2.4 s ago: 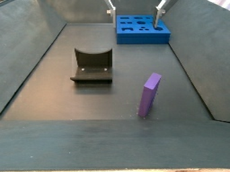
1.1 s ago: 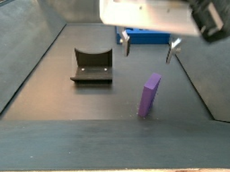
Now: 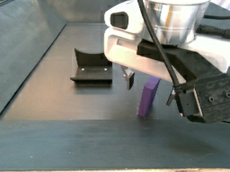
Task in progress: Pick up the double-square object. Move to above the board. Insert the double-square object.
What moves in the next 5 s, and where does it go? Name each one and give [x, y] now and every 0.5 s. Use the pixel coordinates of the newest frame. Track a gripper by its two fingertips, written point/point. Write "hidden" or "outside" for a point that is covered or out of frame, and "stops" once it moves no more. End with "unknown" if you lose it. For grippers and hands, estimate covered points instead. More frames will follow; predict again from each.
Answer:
purple double-square peg: [149, 95] [152, 96] [154, 97] [155, 96] [154, 96] [167, 97] [182, 75] [197, 53] [201, 49] stops
gripper: [133, 89]/[167, 102] [144, 91]/[165, 99] [148, 92]/[163, 98] [148, 92]/[163, 98] [148, 92]/[164, 98] [159, 93]/[181, 101] [169, 76]/[199, 86] [181, 43]/[219, 53] [182, 42]/[220, 51] stops

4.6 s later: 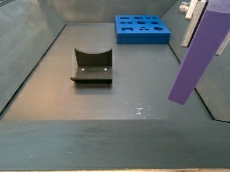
purple double-square peg: [201, 50] [201, 50] [201, 50] [201, 50] [196, 47] [182, 35] [157, 9] [146, 1] hidden hidden hidden
gripper: [182, 42]/[220, 51] [182, 42]/[220, 51] [182, 42]/[220, 51] [182, 42]/[220, 51] [182, 42]/[220, 51] [163, 18]/[193, 21] outside outside outside outside outside

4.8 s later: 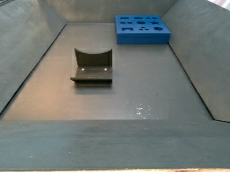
purple double-square peg: hidden hidden [129, 0] [129, 2] [129, 4] [127, 4] [128, 5] [129, 6] [129, 8] [129, 9] [129, 11]
gripper: outside outside outside outside outside/[131, 1] [127, 0]/[128, 3] [127, 2]/[128, 5] [128, 3]/[130, 5] [127, 6]/[128, 8] stops

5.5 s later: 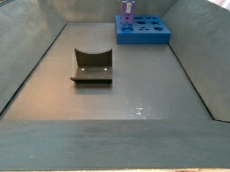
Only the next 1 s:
purple double-square peg: [128, 13] [127, 16] [124, 20]
gripper: [127, 10]/[128, 13] [126, 12]/[127, 15] [123, 17]/[124, 20]

